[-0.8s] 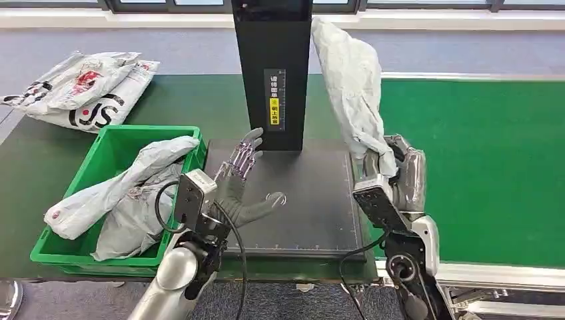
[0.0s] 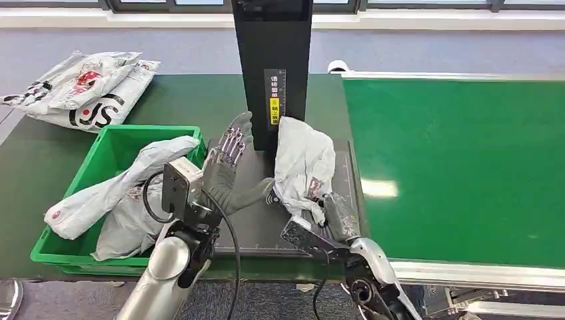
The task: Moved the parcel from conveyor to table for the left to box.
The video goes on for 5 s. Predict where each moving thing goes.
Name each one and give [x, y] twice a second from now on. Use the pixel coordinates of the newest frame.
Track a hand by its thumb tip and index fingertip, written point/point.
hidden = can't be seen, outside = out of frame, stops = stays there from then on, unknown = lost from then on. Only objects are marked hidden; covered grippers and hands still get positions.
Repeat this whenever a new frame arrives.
white parcel with red print: [304, 170] [311, 183] [316, 193] [322, 203] [324, 207] [324, 207] [324, 207] [320, 203] [314, 200] [314, 200] [307, 196]
left robot hand: [271, 182]/[249, 114] [270, 182]/[246, 115] [264, 179]/[233, 112] [258, 175]/[219, 110] [274, 179]/[253, 122] [306, 193]/[315, 147] [346, 225]/[361, 187] [340, 241]/[347, 211] [335, 246]/[341, 212] [335, 246]/[340, 212] [321, 236]/[323, 210]
right robot hand: [307, 213]/[321, 195] [309, 210]/[313, 186] [348, 196]/[387, 154] [386, 182]/[461, 123] [406, 171]/[497, 105] [411, 161]/[505, 97] [411, 154]/[503, 94] [399, 154]/[486, 90] [399, 154]/[483, 90] stops

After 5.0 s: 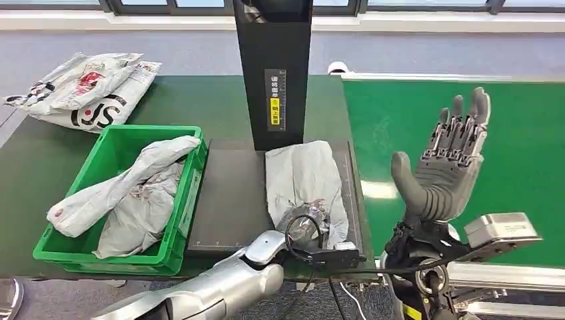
white parcel with red print: [307, 196] [281, 167] [256, 138] [185, 109] [77, 106] [58, 134] [115, 142] [159, 149] [153, 150] [103, 149] [90, 147]
long rolled white parcel: [121, 186] [121, 186] [121, 186] [115, 182] [101, 180] [97, 184] [102, 191] [103, 200] [103, 202] [94, 198] [86, 198]
crumpled grey parcel: [139, 213] [139, 213] [139, 213] [139, 213] [139, 213] [139, 213] [139, 213] [139, 213] [136, 213] [121, 213] [115, 213]
green plastic crate: [124, 200] [124, 200] [124, 200] [124, 200] [124, 200] [124, 200] [124, 200] [124, 200] [122, 200] [115, 202] [109, 204]
left robot hand: [321, 236]/[323, 210] [296, 195]/[289, 165] [271, 153]/[255, 120] [195, 117]/[171, 84] [77, 119]/[47, 93] [64, 154]/[25, 123] [126, 169]/[88, 113] [158, 179]/[136, 116] [140, 187]/[117, 130] [80, 196]/[47, 154] [39, 179]/[7, 159]
right robot hand: [399, 153]/[480, 88] [403, 157]/[486, 95] [406, 161]/[491, 102] [415, 170]/[504, 113] [424, 181]/[518, 122] [423, 183]/[514, 121] [423, 181]/[515, 118] [431, 177]/[526, 117] [436, 177]/[534, 118] [437, 181]/[534, 121] [439, 182]/[534, 123]

